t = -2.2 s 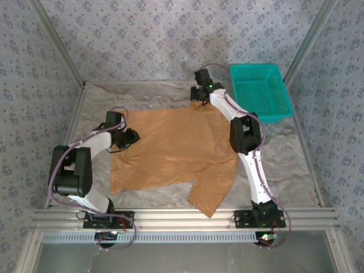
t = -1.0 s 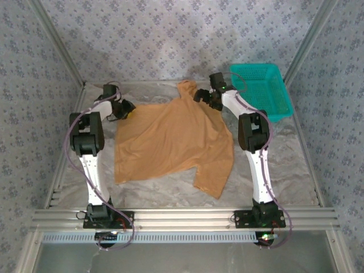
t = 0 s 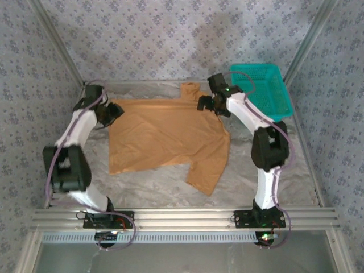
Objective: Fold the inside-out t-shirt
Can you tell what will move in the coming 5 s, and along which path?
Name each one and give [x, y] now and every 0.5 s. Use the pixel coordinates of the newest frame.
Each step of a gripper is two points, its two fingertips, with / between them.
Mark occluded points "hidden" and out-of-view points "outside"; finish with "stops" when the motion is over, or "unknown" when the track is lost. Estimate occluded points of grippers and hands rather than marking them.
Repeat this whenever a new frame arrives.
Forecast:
robot's left gripper: [117, 118]/[121, 114] [113, 172]/[119, 166] [112, 176]/[118, 170] [113, 173]/[114, 172] [115, 172]/[115, 172] [112, 157]/[112, 157] [114, 144]/[114, 144] [116, 140]/[116, 140] [111, 141]/[119, 135] [130, 146]/[137, 140] [122, 151]/[128, 143]
robot's right gripper: [202, 108]/[221, 112] [211, 170]/[225, 171] [207, 190]/[221, 190] [218, 190]/[218, 190] [224, 189]/[224, 189] [234, 162]/[234, 162] [224, 128]/[224, 128] [220, 119]/[220, 119] [213, 116]/[223, 119] [211, 142]/[212, 143] [221, 162]/[222, 162]

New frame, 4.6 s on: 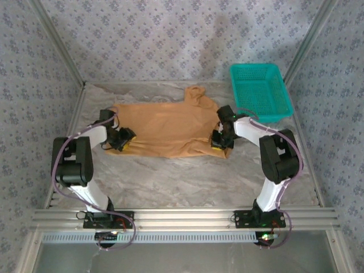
orange t-shirt: [172, 128] [172, 139] [173, 140] [173, 140] [174, 140] [174, 140] [174, 140] [174, 140] [174, 140] [173, 146] [173, 152]
robot's left gripper: [127, 146]/[134, 139] [123, 154]/[130, 147] [125, 153]/[133, 146] [124, 154]/[132, 147] [126, 155]/[133, 148] [128, 155]/[136, 148] [129, 157]/[136, 150] [128, 149]/[135, 143] [130, 147]/[136, 141] [124, 151]/[132, 144] [113, 123]/[119, 118]
robot's right gripper: [214, 147]/[215, 148] [224, 166]/[225, 166] [210, 153]/[220, 155] [208, 153]/[208, 153] [197, 134]/[197, 134] [198, 137]/[208, 137] [199, 139]/[209, 140] [199, 134]/[210, 136] [199, 156]/[210, 157] [201, 154]/[213, 154] [210, 109]/[216, 111]

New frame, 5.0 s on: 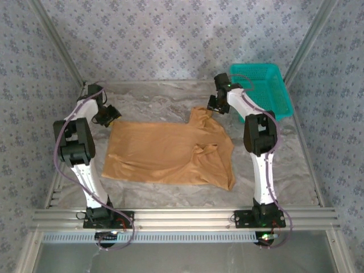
robot's left gripper: [113, 123]/[119, 118] [114, 124]/[120, 119] [119, 119]/[119, 119] [117, 115]/[117, 115] [108, 132]/[108, 132] [111, 146]/[111, 146] [114, 139]/[120, 134] [118, 139]/[123, 135] [118, 138]/[123, 135] [119, 139]/[123, 136] [125, 140]/[129, 137]
robot's right gripper: [210, 109]/[216, 111] [207, 108]/[211, 110] [208, 99]/[208, 99] [208, 96]/[208, 96] [220, 125]/[220, 125] [220, 158]/[222, 159] [212, 147]/[219, 148] [203, 150]/[210, 149] [206, 153]/[206, 153] [191, 173]/[197, 172] [198, 147]/[208, 150]

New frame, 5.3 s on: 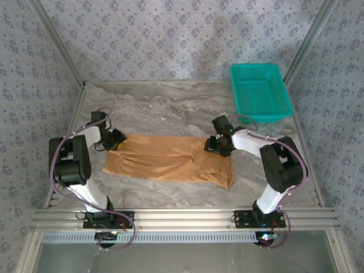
orange t-shirt: [172, 159] [172, 157] [173, 157] [176, 156] [179, 156] [161, 154] [156, 154] [152, 155] stops
robot's left gripper: [122, 144]/[125, 141] [122, 142]/[129, 137] [111, 138]/[119, 129] [117, 140]/[123, 132] [135, 142]/[140, 136] [110, 138]/[114, 130] [108, 145]/[112, 137] [105, 146]/[109, 138] [151, 146]/[158, 141] [151, 156]/[157, 151] [118, 164]/[122, 158]
robot's right gripper: [208, 149]/[217, 152] [215, 145]/[234, 149] [216, 157]/[232, 158] [222, 157]/[223, 157] [228, 148]/[228, 148] [185, 131]/[185, 131] [150, 137]/[151, 137] [141, 144]/[152, 142] [176, 142]/[176, 142] stops

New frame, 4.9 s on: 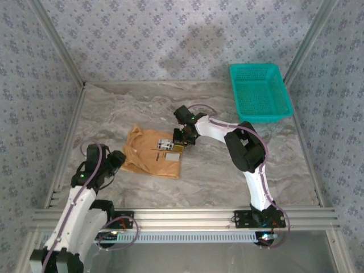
orange t-shirt: [152, 154] [153, 154] [153, 154] [157, 154] [166, 154] [168, 157] [168, 160] [168, 158] [168, 157] [170, 158] [171, 158]
robot's left gripper: [118, 163]/[123, 157] [141, 141]/[147, 137] [149, 153]/[154, 149] [127, 166]/[132, 161] [135, 158]/[141, 153] [143, 147]/[149, 144] [143, 142]/[149, 139] [140, 147]/[147, 143] [128, 145]/[135, 139] [130, 149]/[137, 142] [143, 139]/[149, 134]
robot's right gripper: [178, 144]/[178, 144] [176, 140]/[176, 140] [181, 140]/[181, 140] [183, 140]/[183, 140] [191, 145]/[192, 145] [187, 159]/[187, 159] [170, 139]/[174, 139] [181, 113]/[187, 113] [176, 132]/[187, 132] [182, 134]/[182, 134] [185, 135]/[185, 135]

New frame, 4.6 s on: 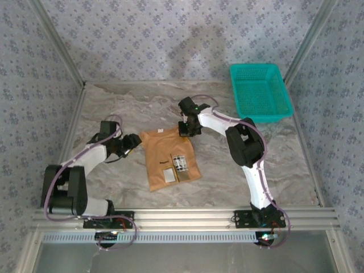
orange t-shirt: [171, 158] [172, 158] [173, 156] [174, 141] [173, 113] [173, 109] [174, 115] [174, 117] [175, 120] [177, 129] [179, 138]
robot's left gripper: [133, 149]/[140, 142] [146, 139]/[152, 134] [157, 136]/[157, 136] [159, 117]/[159, 117] [154, 82]/[154, 82] [156, 91]/[156, 91] [151, 103]/[151, 103] [145, 110]/[151, 103] [146, 128]/[154, 124] [164, 136]/[165, 135] [160, 150]/[160, 150]
robot's right gripper: [184, 135]/[184, 135] [185, 135]/[185, 135] [186, 134]/[186, 134] [189, 120]/[189, 120] [189, 78]/[189, 78] [189, 88]/[189, 88] [184, 93]/[184, 93] [182, 92]/[190, 96] [193, 116]/[201, 118] [196, 124]/[201, 125] [202, 157]/[202, 157]

